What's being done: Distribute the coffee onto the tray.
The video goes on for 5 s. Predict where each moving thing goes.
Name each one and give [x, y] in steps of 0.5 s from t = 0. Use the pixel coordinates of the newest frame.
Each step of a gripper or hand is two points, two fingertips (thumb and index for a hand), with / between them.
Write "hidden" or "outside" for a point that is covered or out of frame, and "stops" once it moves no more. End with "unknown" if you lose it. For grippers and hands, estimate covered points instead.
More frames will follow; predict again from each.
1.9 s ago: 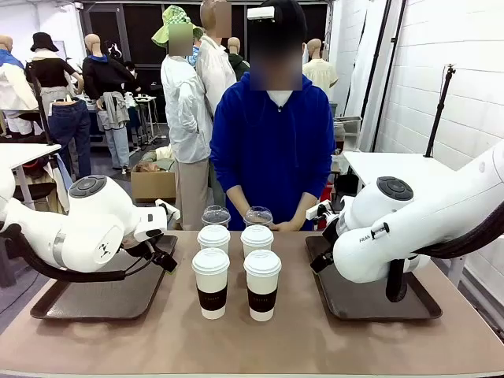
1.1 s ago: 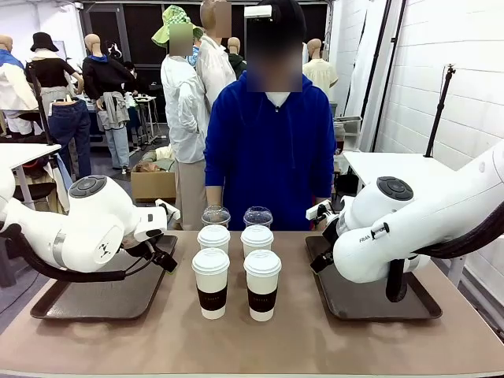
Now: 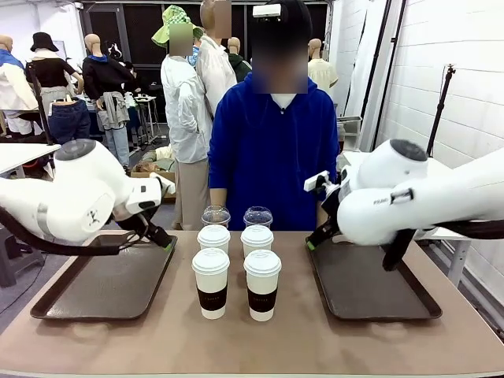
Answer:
hand on the left: [222, 232]/[219, 241] [222, 231]/[219, 241] [220, 231]/[217, 240] [218, 230]/[215, 240] [217, 230]/[214, 240] [216, 230]/[212, 239] [209, 228]/[205, 237] [195, 225]/[190, 232] [174, 205]/[164, 211] [198, 224]/[178, 235] [221, 240]/[195, 256]
hand on the right: [319, 239]/[322, 248] [319, 238]/[322, 248] [317, 237]/[320, 246] [313, 237]/[316, 246] [312, 237]/[314, 246] [311, 237]/[313, 247] [309, 238]/[311, 247] [306, 238]/[308, 247] [304, 237]/[306, 246] stops
robot's left gripper: [171, 251]/[148, 237] [171, 226]/[148, 211] [169, 220]/[146, 204] [169, 216]/[151, 201] [160, 215]/[145, 201] [158, 209]/[144, 197] stops
robot's right gripper: [331, 231]/[310, 245] [342, 209]/[321, 223] [341, 208]/[321, 223] [340, 201]/[325, 215] [344, 197]/[333, 210] stops

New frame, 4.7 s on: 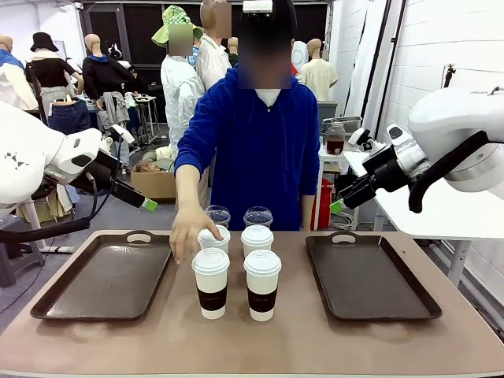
white paper coffee cup with dark sleeve: [211, 283] [208, 279] [192, 259] [154, 231] [107, 232] [83, 248] [80, 254] stops
hand on the left: [220, 239]/[195, 255] [221, 241]/[195, 256] [209, 225]/[180, 233] [170, 208]/[142, 208] [122, 214]/[95, 209] [100, 229]/[69, 224] [95, 236]/[63, 229] [116, 222]/[82, 214] [193, 218]/[183, 220] [209, 223]/[205, 232] [211, 225]/[206, 234]
hand on the right: [302, 234]/[305, 243] [302, 233]/[305, 242] [303, 233]/[306, 243] [305, 235]/[307, 245] [305, 235]/[308, 245] [305, 235]/[307, 244] [305, 235]/[307, 244] [308, 235]/[310, 245] [313, 236]/[316, 246] [314, 236]/[317, 246] [310, 233]/[313, 242]
robot's right gripper: [341, 197]/[331, 208] [341, 197]/[331, 208] [341, 197]/[331, 208] [341, 196]/[332, 207] [340, 187]/[333, 197] [332, 190]/[332, 202] [324, 199]/[326, 211] [324, 198]/[327, 210] [323, 197]/[325, 209] [320, 203]/[322, 215] [320, 214]/[324, 226]

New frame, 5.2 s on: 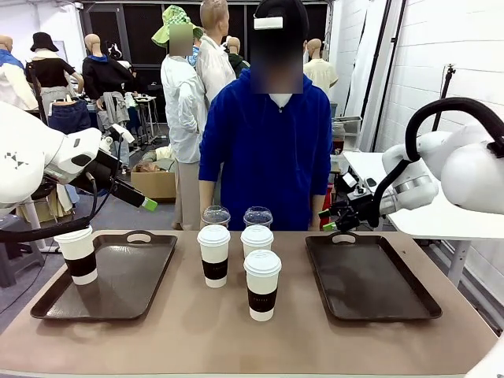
white paper coffee cup with dark sleeve: [257, 256] [257, 256] [257, 256] [257, 256] [257, 256] [259, 247] [267, 205] [260, 160] [250, 161] [219, 166] [179, 183]
hand on the left: [211, 225]/[207, 235] [206, 228]/[202, 237] [202, 231]/[198, 240] [202, 230]/[199, 239] [203, 228]/[200, 238] [208, 220]/[206, 229] [223, 183]/[221, 193] [241, 142]/[228, 147] [243, 134]/[243, 149] [214, 140]/[211, 156] [178, 160]/[166, 170]
hand on the right: [309, 232]/[312, 240] [297, 222]/[300, 229] [312, 174]/[316, 181] [281, 189]/[290, 201] [257, 214]/[270, 233] [248, 215]/[262, 236] [257, 171]/[267, 184] [256, 127]/[259, 138] [247, 131]/[256, 146] [266, 166]/[270, 177] [284, 193]/[285, 202]
robot's right gripper: [319, 218]/[323, 229] [316, 227]/[320, 238] [313, 229]/[317, 240] [301, 224]/[303, 235] [281, 229]/[283, 239] [290, 225]/[291, 235] [303, 224]/[305, 234] [307, 228]/[311, 238] stops

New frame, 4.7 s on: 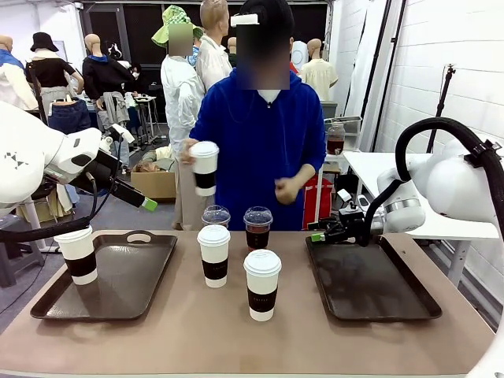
white paper coffee cup with dark sleeve: [205, 169] [161, 192] [118, 216] [102, 227] stops
hand on the left: [200, 143]/[193, 160] [163, 172]/[148, 178] [126, 200]/[104, 195] [143, 216]/[125, 212] [197, 223]/[189, 228] [220, 224]/[217, 234] [223, 223]/[220, 233] [221, 225]/[217, 234] [213, 223]/[210, 232] [192, 210]/[186, 219] [171, 197]/[163, 207]
hand on the right: [277, 183]/[277, 191] [289, 200]/[290, 210] [300, 218]/[302, 228] [308, 227]/[310, 237] [313, 231]/[315, 241] [316, 233]/[319, 243] [317, 235]/[320, 244] [314, 235]/[316, 244] [311, 235]/[314, 244] [308, 234]/[310, 243] [305, 233]/[307, 243]
robot's right gripper: [307, 228]/[311, 238] [307, 228]/[311, 238] [302, 231]/[305, 241] [290, 237]/[293, 248] [279, 234]/[283, 245] [276, 232]/[279, 243] [276, 232]/[279, 243] [270, 234]/[274, 245] [267, 233]/[270, 244] [265, 233]/[269, 244] [261, 229]/[264, 241]

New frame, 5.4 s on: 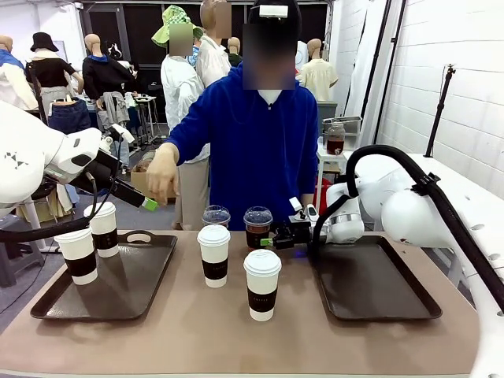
white paper coffee cup with dark sleeve: [262, 285] [262, 285] [262, 285] [262, 280] [256, 239] [211, 175] [148, 187] [92, 228] [80, 253] [65, 272] [62, 274]
clear plastic cup of iced coffee: [257, 232] [256, 231] [255, 230] [260, 218] [277, 198] [303, 197] [315, 201] [318, 205] [328, 208] [346, 213] [353, 230]
hand on the left: [177, 194]/[164, 203] [246, 226]/[234, 243] [265, 244]/[266, 266] [266, 242]/[269, 264] [259, 200]/[257, 214] [217, 142]/[200, 152] [156, 156]/[133, 161] [106, 201]/[74, 198] [98, 231]/[62, 224] [84, 253]/[52, 244] [130, 227]/[108, 224]
robot's right gripper: [256, 230]/[259, 242] [254, 231]/[256, 242] [252, 231]/[254, 240] [255, 219]/[257, 227] [274, 196]/[277, 204] [299, 195]/[304, 203] [312, 203]/[317, 211] [313, 205]/[317, 213] [318, 204]/[323, 213] [339, 211]/[344, 221] [349, 234]/[354, 246]

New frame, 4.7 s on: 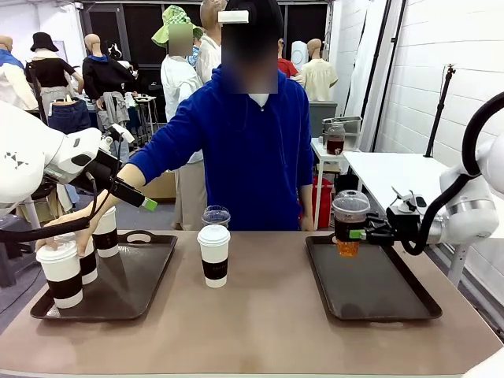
clear plastic cup of iced coffee: [350, 223] [355, 235] [357, 240] [355, 254] [355, 263] [355, 269] [354, 270] stops
hand on the left: [81, 254]/[50, 246] [163, 209]/[147, 210] [243, 174]/[245, 182] [216, 220]/[213, 229] [218, 226]/[215, 235] [218, 226]/[215, 235] [219, 225]/[216, 234] [219, 224]/[216, 233] [217, 220]/[214, 229] [208, 210]/[200, 219] [176, 205]/[167, 208]
hand on the right: [301, 226]/[305, 235] [301, 227]/[304, 236] [306, 229]/[308, 239] [312, 230]/[314, 239] [313, 231]/[315, 240] [315, 231]/[317, 240] [313, 230]/[315, 240] stops
robot's right gripper: [343, 221]/[348, 232] [350, 238]/[356, 250] [350, 239]/[356, 251] [349, 252]/[354, 264] [348, 260]/[354, 273] [348, 265]/[354, 278] [347, 265]/[354, 278] [345, 268]/[351, 281] [344, 268]/[351, 282] [346, 271]/[355, 289] [350, 269]/[358, 286]

